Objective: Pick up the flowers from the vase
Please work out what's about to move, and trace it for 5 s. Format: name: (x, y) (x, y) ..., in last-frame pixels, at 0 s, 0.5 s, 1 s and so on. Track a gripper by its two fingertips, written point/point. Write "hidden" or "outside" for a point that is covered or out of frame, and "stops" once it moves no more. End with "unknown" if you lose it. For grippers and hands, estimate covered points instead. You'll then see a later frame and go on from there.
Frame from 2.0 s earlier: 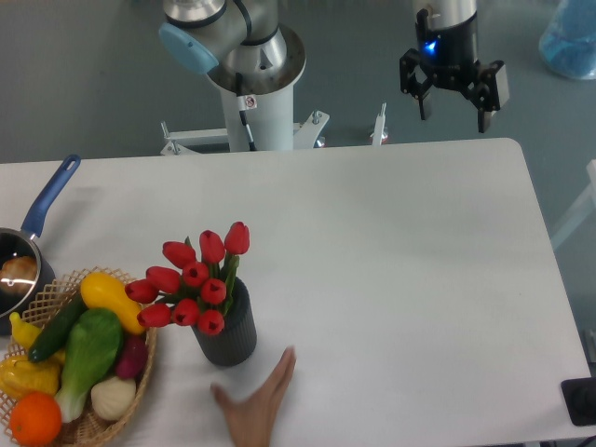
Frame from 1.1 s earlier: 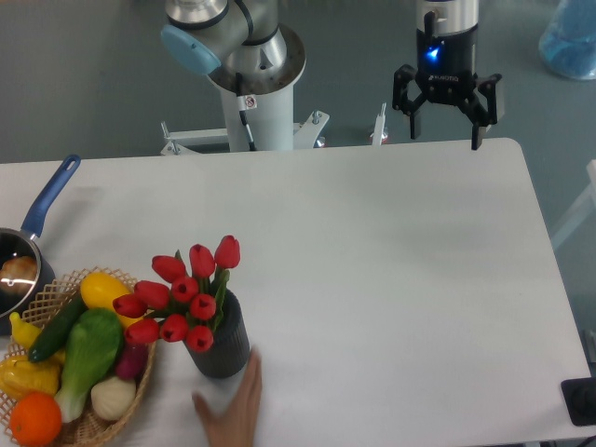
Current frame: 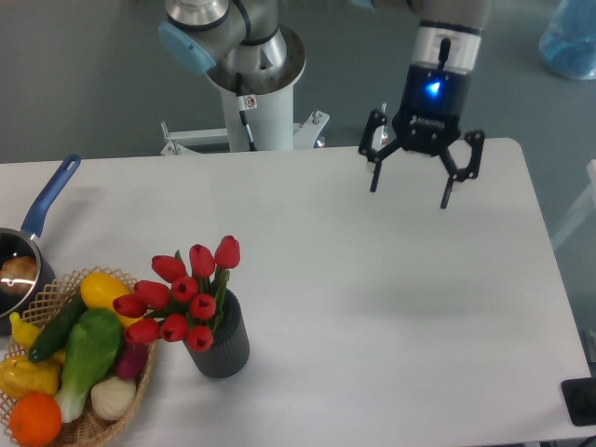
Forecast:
gripper: (440, 205)/(376, 191) (378, 240)/(319, 217) (346, 239)/(294, 213) (318, 265)/(271, 232) (300, 270)/(255, 235) (279, 287)/(237, 248) (254, 296)/(217, 254) (245, 305)/(209, 262) (241, 312)/(206, 268) (233, 319)/(199, 274) (227, 326)/(194, 279)

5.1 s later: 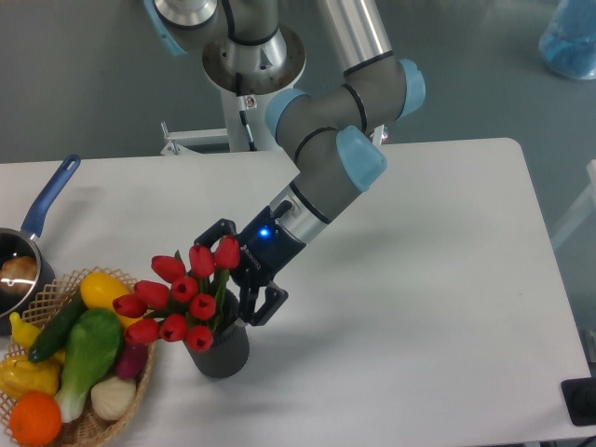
red tulip bouquet: (183, 300) (183, 300) (183, 300) (181, 299) (179, 297) (178, 295) (180, 290) (178, 277) (171, 254) (165, 232) (161, 212)
gripper: (223, 328)/(191, 282) (218, 333)/(186, 285) (213, 331)/(185, 290) (207, 331)/(184, 296) (199, 327)/(180, 295) (200, 326)/(182, 296) (199, 320)/(181, 293) (200, 309)/(182, 282) (188, 296)/(169, 268) (180, 276)/(161, 248) (176, 256)/(156, 228)

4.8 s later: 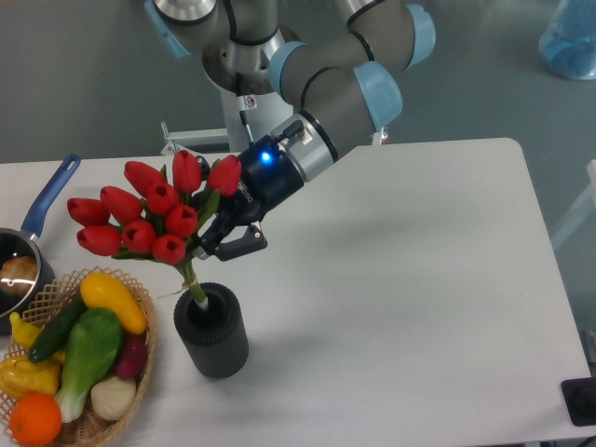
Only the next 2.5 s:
red tulip bouquet: (161, 220) (161, 202) (160, 185) (226, 170) (310, 157) (366, 148)
gripper: (177, 262)/(157, 234) (169, 246)/(149, 218) (176, 233)/(155, 205) (200, 218)/(176, 191) (311, 205)/(281, 182) (389, 194)/(357, 174)

